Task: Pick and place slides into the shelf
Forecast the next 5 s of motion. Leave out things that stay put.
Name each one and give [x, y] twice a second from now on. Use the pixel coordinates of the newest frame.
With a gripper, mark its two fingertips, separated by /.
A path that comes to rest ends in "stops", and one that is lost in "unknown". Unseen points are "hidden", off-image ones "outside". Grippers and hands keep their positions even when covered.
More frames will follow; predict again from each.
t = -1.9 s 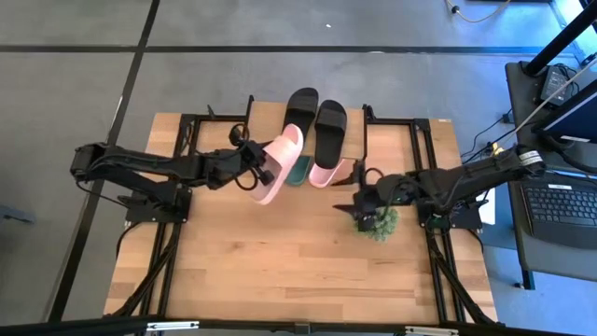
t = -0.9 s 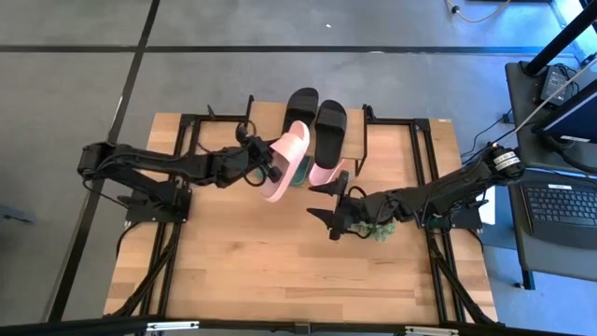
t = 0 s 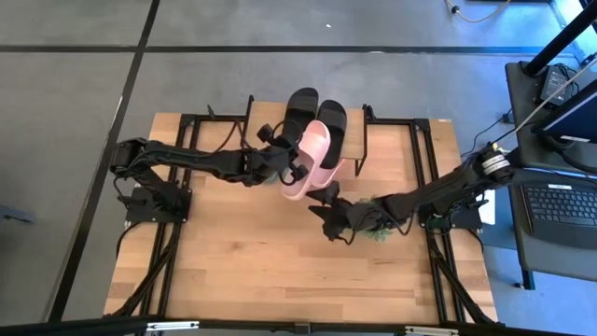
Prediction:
pink slide: [306, 160] [306, 161] [306, 162] [305, 163] [306, 164] [309, 167] [313, 175] [317, 183] [318, 192] [319, 200] [319, 208]
robot's left gripper: [299, 139]/[299, 139] [298, 140]/[298, 140] [299, 141]/[299, 141] [299, 142]/[299, 142] [298, 142]/[301, 145] [297, 140]/[305, 152] [275, 133]/[287, 147] [240, 140]/[254, 153] [227, 157]/[240, 169] [226, 160]/[239, 171] [227, 162]/[240, 173]
robot's right gripper: [310, 206]/[307, 193] [300, 208]/[298, 197] [294, 199]/[292, 190] [294, 195]/[293, 191] [294, 194]/[293, 191] [295, 192]/[294, 189] [298, 186]/[298, 183] [305, 204]/[306, 201] [318, 238]/[318, 235] [324, 257]/[324, 253] [308, 232]/[308, 228]

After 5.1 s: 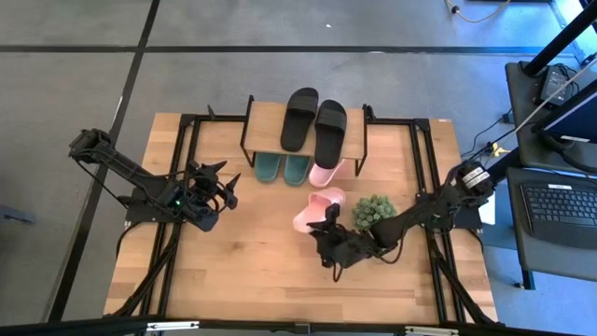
pink slide: [319, 210] [323, 202] [328, 194] [329, 193] [328, 195] [327, 198] stops
robot's right gripper: [307, 229]/[308, 226] [312, 214]/[313, 211] [313, 209]/[313, 206] [310, 210]/[310, 207] [310, 212]/[310, 206] [310, 221]/[309, 215] [310, 225]/[310, 214] [301, 235]/[300, 223] [293, 227]/[293, 215] [299, 230]/[299, 218] [308, 235]/[308, 224]

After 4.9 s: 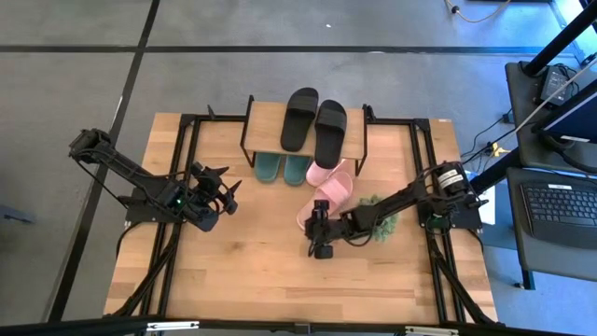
pink slide: [326, 201] [329, 202] [330, 201] [330, 201] [332, 198] [334, 194] [335, 194] [336, 194] [337, 194] [336, 193] [334, 189]
robot's right gripper: [306, 235]/[305, 223] [320, 239]/[320, 227] [317, 242]/[317, 230] [303, 251]/[303, 239] [308, 249]/[310, 237] [313, 242]/[316, 232] [324, 240]/[327, 228] [332, 208]/[337, 198] [354, 196]/[358, 185] [354, 200]/[357, 189] [350, 191]/[353, 181]

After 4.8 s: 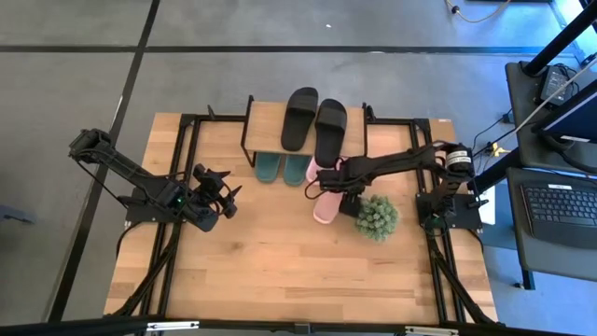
pink slide: [335, 190] [333, 187] [333, 187] [333, 187] [334, 187] [336, 185] [339, 183] [343, 180] [348, 168] [351, 157] [351, 157]
robot's right gripper: [353, 197]/[356, 186] [349, 186]/[351, 176] [350, 183]/[353, 173] [319, 204]/[320, 192] [314, 227]/[315, 216] [318, 228]/[319, 217] [326, 226]/[328, 215] [330, 220]/[332, 209] [335, 205]/[338, 194] [335, 193]/[338, 183] [325, 200]/[327, 189]

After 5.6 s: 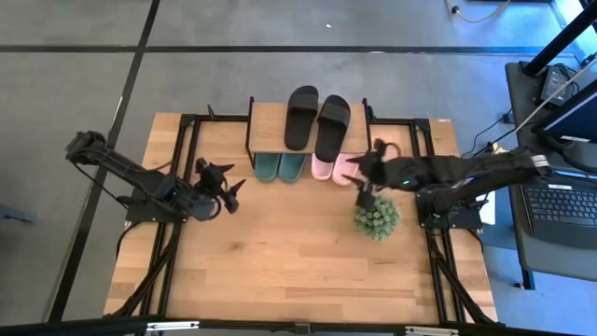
robot's left gripper: [235, 166]/[246, 179] [227, 149]/[237, 162] [225, 153]/[232, 167] [227, 158]/[233, 171] [229, 161]/[235, 175] stops
robot's right gripper: [340, 176]/[344, 163] [368, 160]/[374, 148] [379, 161]/[384, 150] [380, 166]/[385, 156] [379, 169]/[384, 159] stops

